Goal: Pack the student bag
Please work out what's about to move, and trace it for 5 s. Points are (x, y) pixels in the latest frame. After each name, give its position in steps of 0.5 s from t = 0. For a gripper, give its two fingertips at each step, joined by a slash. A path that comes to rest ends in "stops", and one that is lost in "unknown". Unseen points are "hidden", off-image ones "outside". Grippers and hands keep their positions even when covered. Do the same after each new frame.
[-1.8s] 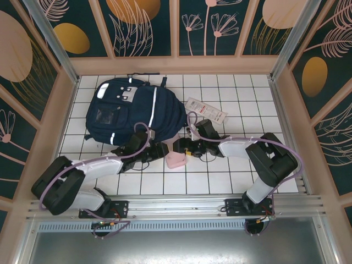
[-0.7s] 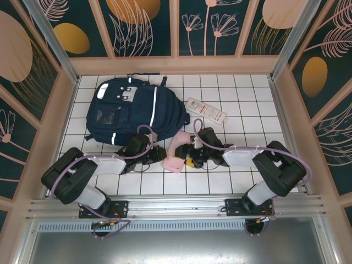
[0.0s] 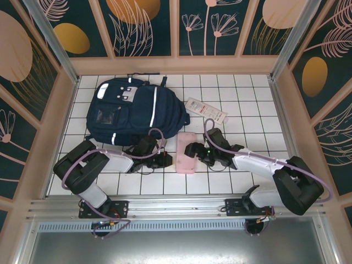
pink pencil case: (186, 153) (185, 152) (184, 151) (183, 149) (187, 145) (187, 137) (183, 135) (180, 126) (173, 117) (169, 114) (173, 113)
robot's left gripper: (173, 162)/(173, 162) (173, 162)/(174, 162) (173, 162)/(175, 162) (174, 162)/(176, 162) (168, 160)/(175, 159) (169, 134)/(176, 129) (178, 124)/(179, 122) (177, 119)/(177, 117) (158, 109)/(158, 106) stops
robot's right gripper: (187, 152)/(199, 158) (182, 153)/(195, 158) (177, 145)/(189, 151) (177, 149)/(189, 155) (189, 149)/(193, 151) (188, 139)/(190, 140) (185, 141)/(186, 141) (186, 135)/(191, 138) (194, 129)/(196, 134) (181, 117)/(183, 122) (181, 119)/(182, 121)

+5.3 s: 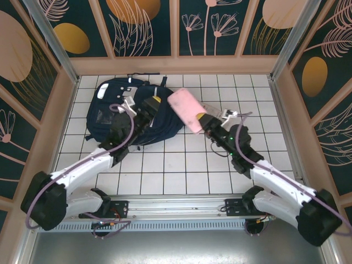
navy backpack: (135, 112) (135, 112) (135, 112) (136, 112) (136, 112) (136, 111) (143, 112) (147, 115) (149, 117) (144, 113) (137, 108)
pink pencil case: (188, 111) (211, 115) (211, 124) (210, 127) (210, 129) (210, 129) (201, 121) hidden hidden hidden hidden
robot's left gripper: (154, 108)/(158, 99) (155, 88)/(167, 84) (152, 105)/(164, 102) (149, 108)/(162, 105) (157, 108)/(165, 106) (159, 104)/(159, 104) (142, 88)/(143, 88) (145, 94)/(146, 94) (147, 96)/(147, 96) (141, 94)/(141, 94) (119, 79)/(120, 79)
robot's right gripper: (198, 115)/(200, 118) (219, 122)/(221, 125) (217, 127)/(220, 131) (217, 130)/(219, 133) (216, 131)/(218, 134) (217, 131)/(219, 134) (212, 121)/(216, 123) (191, 125)/(194, 127) (157, 113)/(161, 116) (139, 115)/(152, 121) (166, 103)/(180, 106)

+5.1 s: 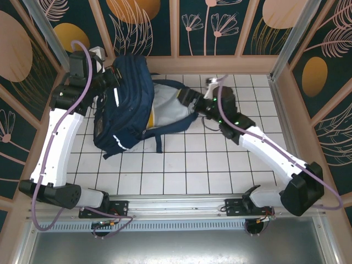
navy backpack: (136, 107) (127, 104) (117, 101) (111, 99) (111, 100) (118, 99) (140, 102) (152, 110) (152, 112) (151, 109) (150, 108)
brown glasses case: hidden hidden hidden (165, 117) (166, 117) (188, 118) (199, 113) (190, 121) hidden hidden hidden
robot's left gripper: (114, 73)/(115, 73) (95, 61)/(96, 61) (97, 63)/(97, 63) (95, 65)/(96, 64) (99, 65)/(99, 64) (114, 65)/(115, 65) (158, 75)/(158, 75) (147, 85)/(147, 85) (148, 86)/(149, 86) (150, 84)/(150, 84) (147, 81)/(148, 81)
robot's right gripper: (179, 93)/(192, 99) (188, 96)/(203, 102) (164, 118)/(179, 112) (160, 122)/(175, 114) (166, 123)/(175, 119) (184, 130)/(194, 128) (202, 113)/(214, 113) (188, 132)/(199, 129) (171, 127)/(181, 122) (152, 113)/(161, 108) (143, 104)/(159, 97)

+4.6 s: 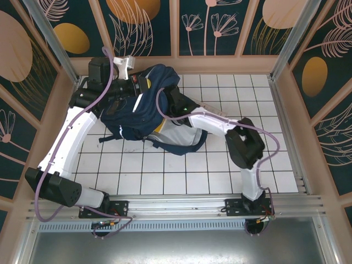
navy backpack: (151, 109) (150, 108) (150, 107) (144, 103) (134, 106) (127, 108) stops
flat white stationery packet: (206, 111) (206, 111) (206, 111) (206, 111) (206, 111) (204, 112) (198, 117) (191, 120) (187, 121) (181, 121) (187, 119)
robot's left gripper: (149, 83)/(149, 83) (148, 81)/(148, 81) (148, 82)/(148, 82) (129, 79)/(129, 79) (126, 82)/(126, 82) (139, 91)/(139, 91) (143, 96)/(143, 95) (145, 98)/(145, 98) (147, 100)/(147, 100) stops
robot's right gripper: (148, 109)/(157, 104) (145, 105)/(161, 98) (159, 110)/(173, 104) (202, 97)/(216, 97) (214, 94)/(228, 99) (207, 101)/(219, 106) (191, 115)/(202, 120) (195, 107)/(204, 115) (187, 109)/(197, 115) (181, 110)/(187, 118) (181, 113)/(182, 115)

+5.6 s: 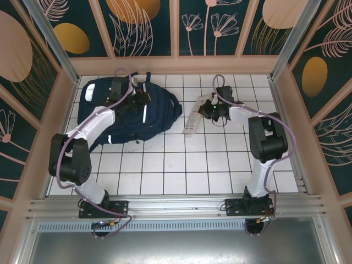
navy backpack: (128, 111) (140, 108) (161, 111) (168, 113) (168, 113) (166, 111) (163, 109) (161, 107) (163, 112) (166, 117) (167, 118)
flat white stationery packet: (197, 116) (207, 108) (206, 112) (198, 116) hidden hidden hidden hidden hidden hidden hidden
robot's left gripper: (148, 98)/(148, 98) (149, 85)/(149, 85) (169, 87)/(169, 87) (173, 84)/(173, 84) (174, 84)/(174, 84) (175, 83)/(175, 83) (170, 79)/(170, 79) (162, 78)/(162, 78) (167, 87)/(167, 87) (175, 106)/(181, 103) (138, 107)/(147, 101)
robot's right gripper: (199, 112)/(199, 112) (210, 104)/(210, 104) (210, 108)/(210, 109) (202, 114)/(202, 114) (180, 106)/(180, 106) (162, 103)/(162, 103) (159, 98)/(169, 107) (167, 102)/(177, 109) (201, 108)/(215, 116) (202, 124)/(215, 126) (169, 164)/(177, 160)

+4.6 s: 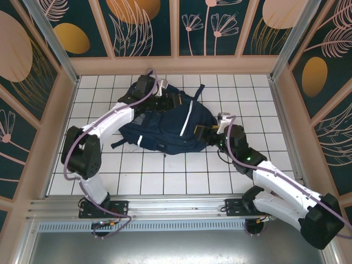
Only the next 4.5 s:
robot's left gripper: (172, 105)/(180, 102) (138, 111)/(147, 105) (133, 113)/(141, 107) (131, 120)/(139, 113) (139, 145)/(145, 136) (141, 149)/(146, 140) (143, 150)/(147, 141) (146, 142)/(146, 141) (143, 140)/(143, 140) (153, 133)/(153, 132)
robot's right gripper: (198, 127)/(210, 127) (168, 165)/(177, 161) (163, 165)/(172, 160) (167, 154)/(168, 154) (167, 155)/(167, 155) (165, 154)/(165, 154) (163, 155)/(164, 155) (164, 156)/(164, 155) (169, 159)/(170, 158) (168, 167)/(177, 160)

